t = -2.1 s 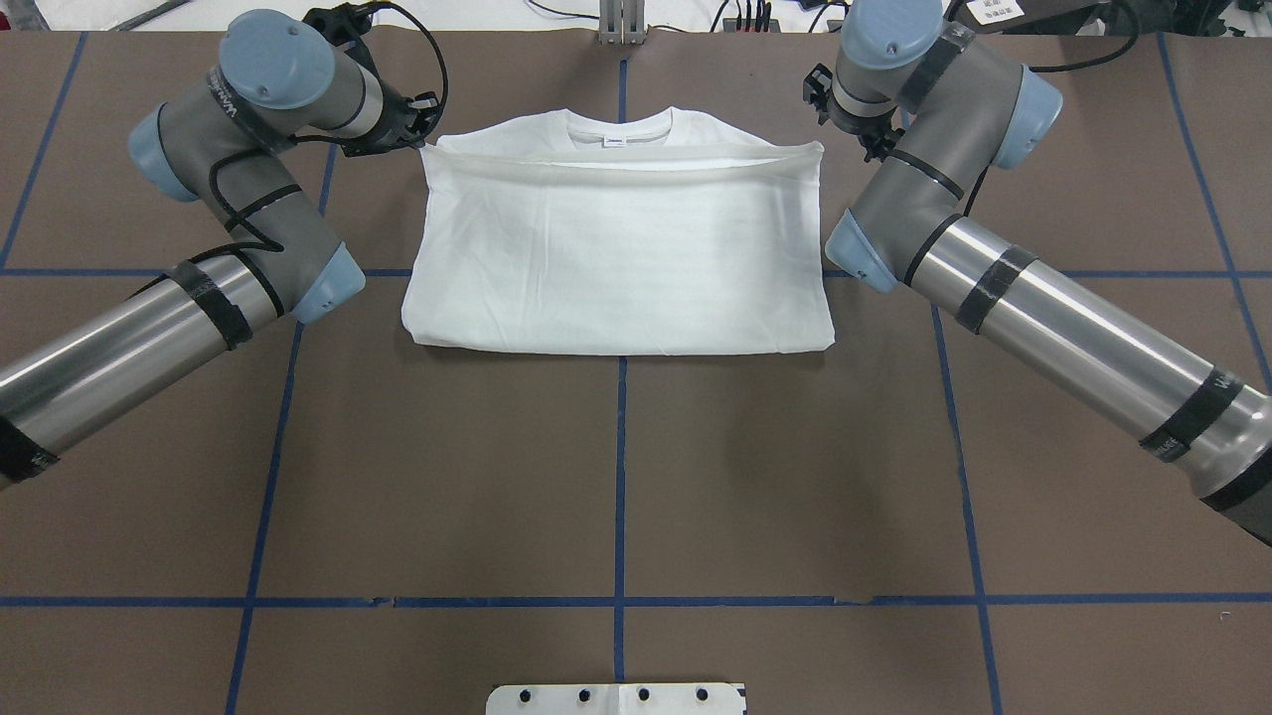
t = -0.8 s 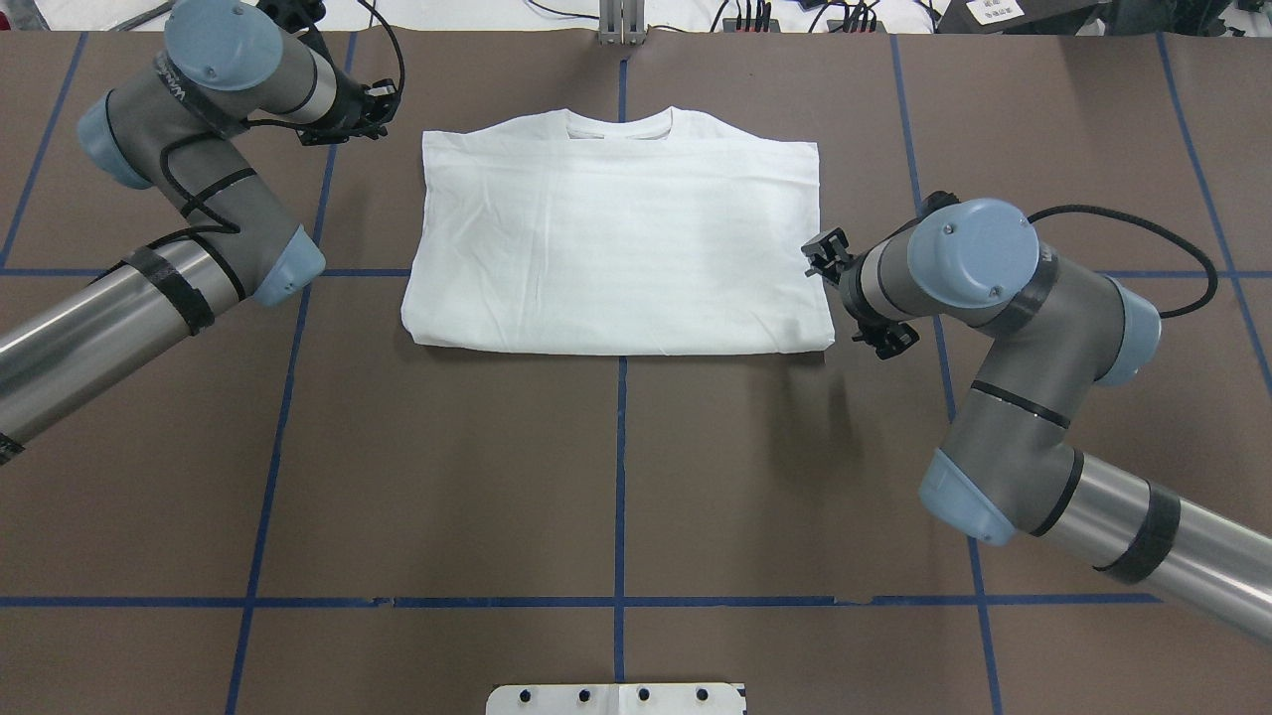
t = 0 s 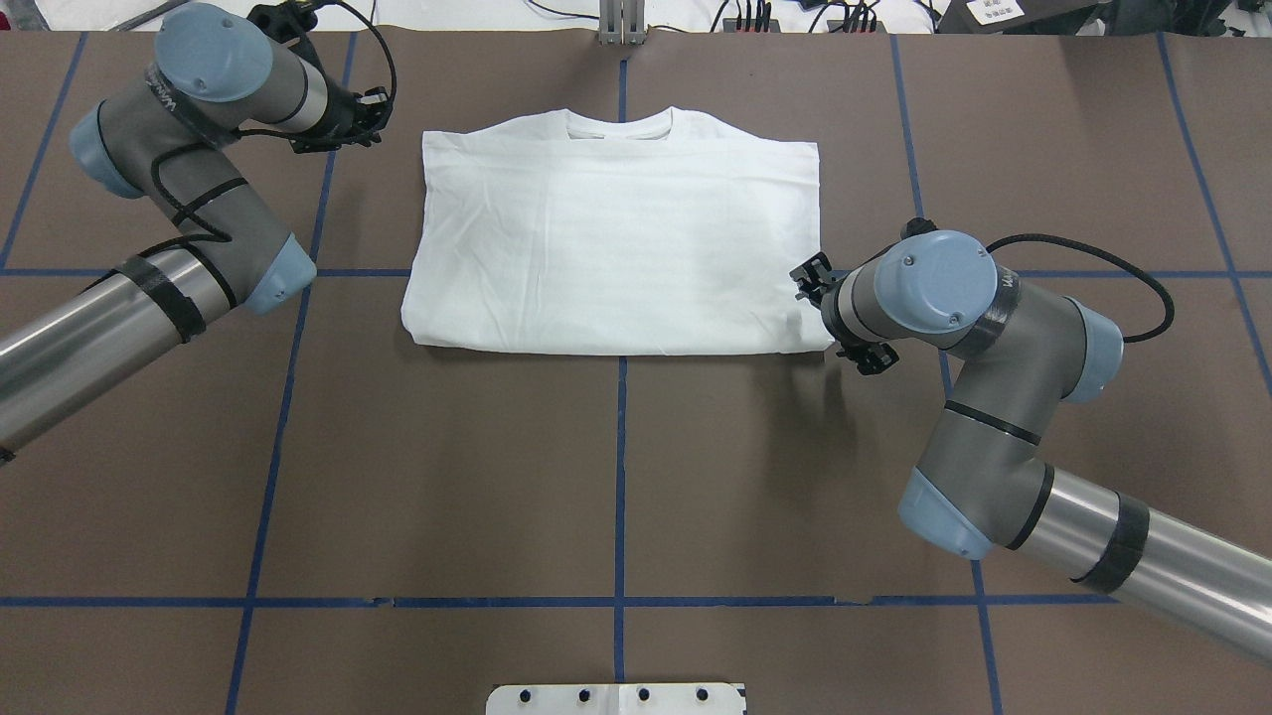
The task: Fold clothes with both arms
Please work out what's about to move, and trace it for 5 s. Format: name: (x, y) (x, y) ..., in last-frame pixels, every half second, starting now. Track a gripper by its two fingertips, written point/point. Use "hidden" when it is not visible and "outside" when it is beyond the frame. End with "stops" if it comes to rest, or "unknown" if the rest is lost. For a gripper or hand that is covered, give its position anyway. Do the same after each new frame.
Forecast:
white t-shirt: (620, 238) (620, 238) (641, 265) (675, 307) (708, 349) (736, 454) (741, 489) stops
robot's left gripper: (370, 140)/(378, 136) (370, 140)/(378, 136) (370, 140)/(378, 136) (375, 137)/(384, 132) (394, 173)/(408, 165) (438, 242)/(456, 230) (481, 350)/(510, 329) (493, 429)/(526, 406) (501, 439)/(533, 417) (513, 423)/(521, 418) (512, 406)/(513, 405)
robot's right gripper: (805, 297)/(842, 348) (806, 302)/(834, 341) (816, 327)/(817, 329) (854, 359)/(855, 361) (866, 510)/(867, 512) (848, 696)/(851, 699) outside stops

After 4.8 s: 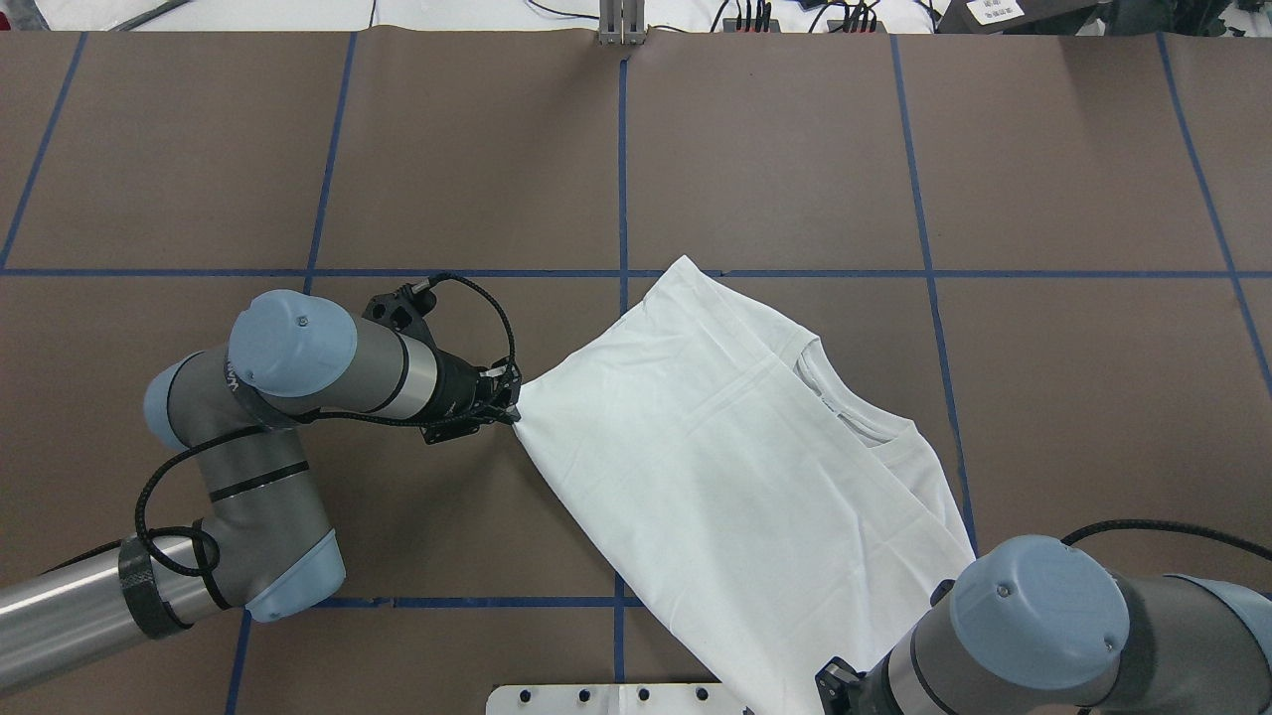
white t-shirt: (741, 491) (731, 485) (703, 455) (665, 397) (645, 365) stops
robot's left gripper: (514, 415)/(516, 414) (510, 374)/(511, 374) (516, 296)/(518, 295) (514, 209)/(515, 208) (503, 181)/(504, 180) (488, 157)/(503, 146) (474, 167)/(488, 157) (464, 175)/(479, 164) stops
robot's right gripper: outside outside (818, 697)/outside (805, 571)/(860, 656) (756, 482)/(800, 563) (742, 488)/(784, 564) (726, 482)/(757, 558) (726, 488)/(755, 563) (732, 490)/(761, 562) (735, 494)/(762, 560) (740, 511)/(752, 542)

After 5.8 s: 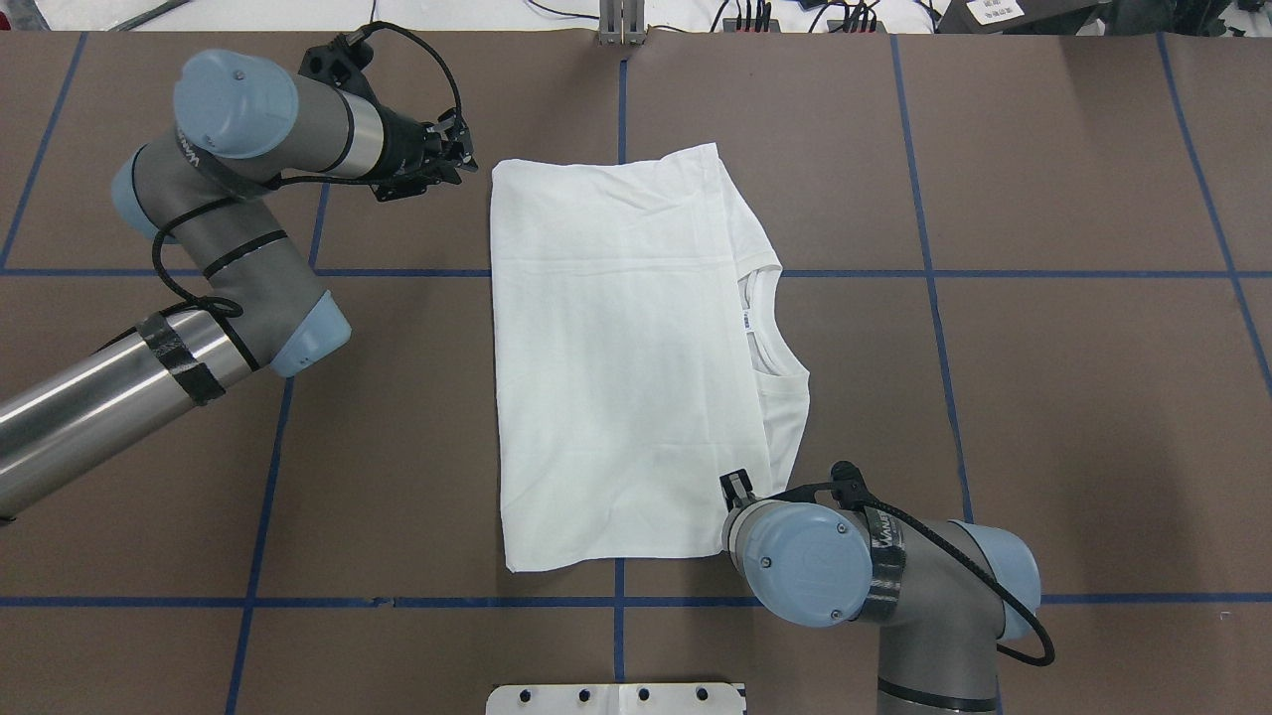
white t-shirt: (640, 357) (641, 362) (643, 367) (644, 367) (644, 367) (644, 367) (644, 367) (644, 367) (644, 368) (644, 371) (650, 388)
robot's left gripper: (460, 176)/(475, 164) (455, 183)/(469, 171) (455, 282)/(470, 266) (474, 466)/(494, 445) (499, 539)/(523, 516) (513, 566)/(538, 542) (505, 574)/(531, 550) (501, 575)/(527, 552) (511, 568)/(519, 560) (515, 566)/(516, 565) (514, 577)/(515, 576)
robot's right gripper: (742, 525)/(743, 530) (746, 524)/(748, 529) (749, 531)/(750, 536) (748, 532)/(750, 536) (748, 531)/(750, 536) (747, 531)/(749, 536) (746, 531)/(748, 535) (747, 530)/(748, 535) (747, 531)/(749, 536) (747, 529)/(749, 534) (756, 551)/(757, 556)

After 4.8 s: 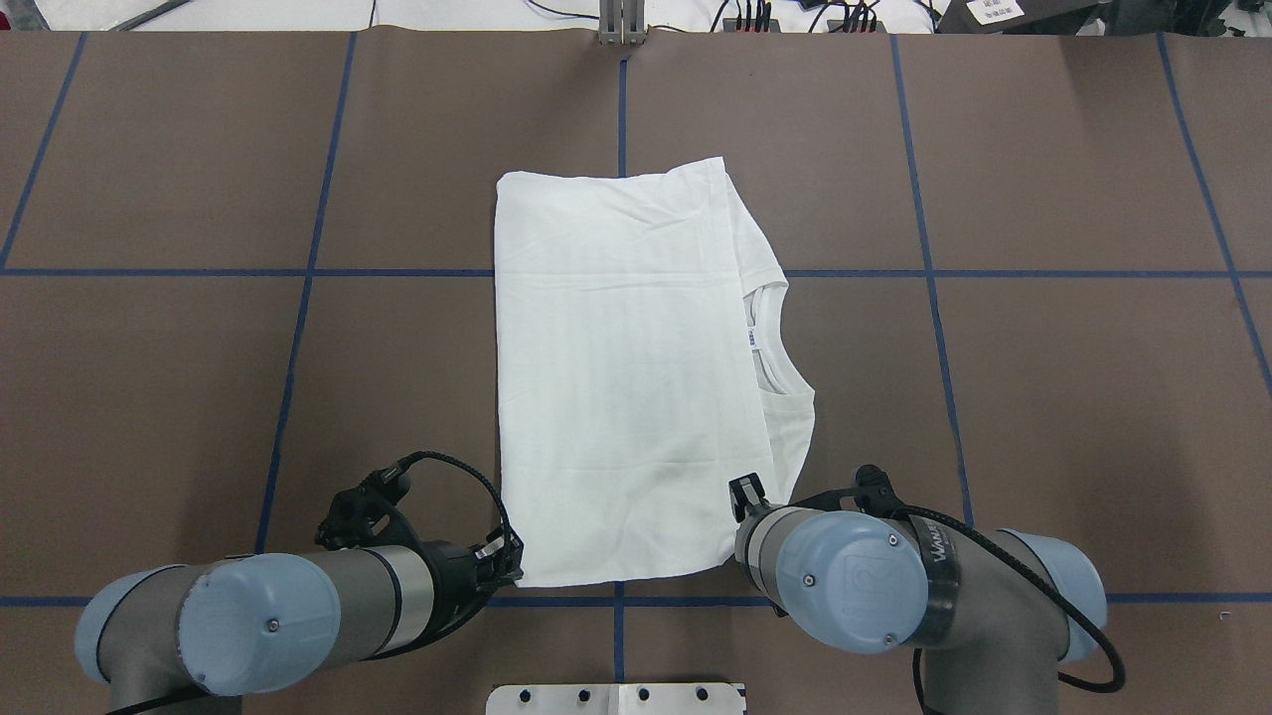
white t-shirt: (644, 373) (657, 404) (661, 402) (659, 354) (661, 335) (659, 320) (655, 313) stops
robot's left gripper: (515, 569)/(516, 568) (510, 585)/(511, 584) (517, 569)/(518, 568) (532, 412)/(532, 411) (515, 292)/(516, 291) (514, 246)/(515, 245) (510, 236)/(511, 236) (492, 209)/(504, 198) (445, 164)/(470, 144) (354, 167)/(383, 156) (163, 155)/(195, 157)
robot's right gripper: (747, 534)/(749, 539) (773, 571)/(775, 576) (793, 513)/(795, 519) (783, 392)/(785, 397) (762, 298)/(765, 302) (729, 229)/(731, 233) (715, 205)/(717, 209) (721, 184)/(741, 218) (781, 135)/(824, 189) (910, 118)/(969, 159) (1102, 121)/(1174, 144)

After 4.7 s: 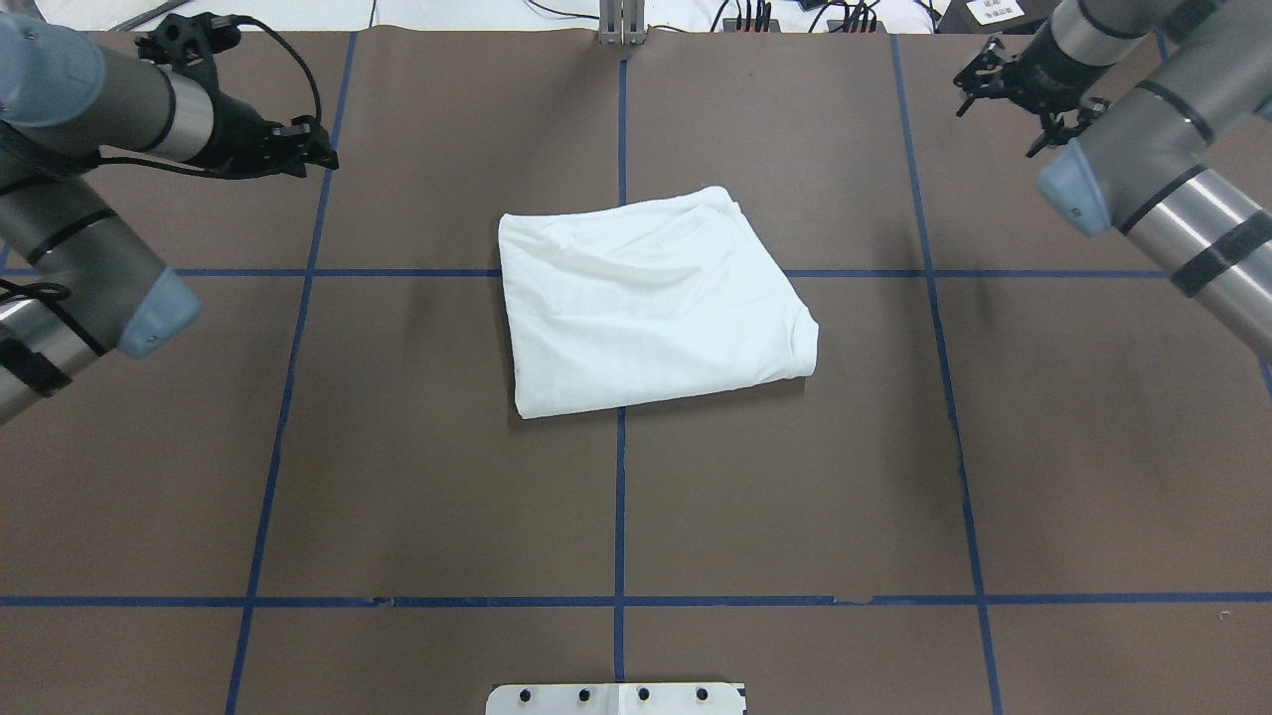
robot's left gripper: (307, 168)/(337, 161) (85, 147)/(117, 155) outside outside outside outside outside outside stops
robot's right gripper: (965, 115)/(1029, 151) (1163, 134)/(1236, 149) outside outside outside outside outside outside outside outside outside

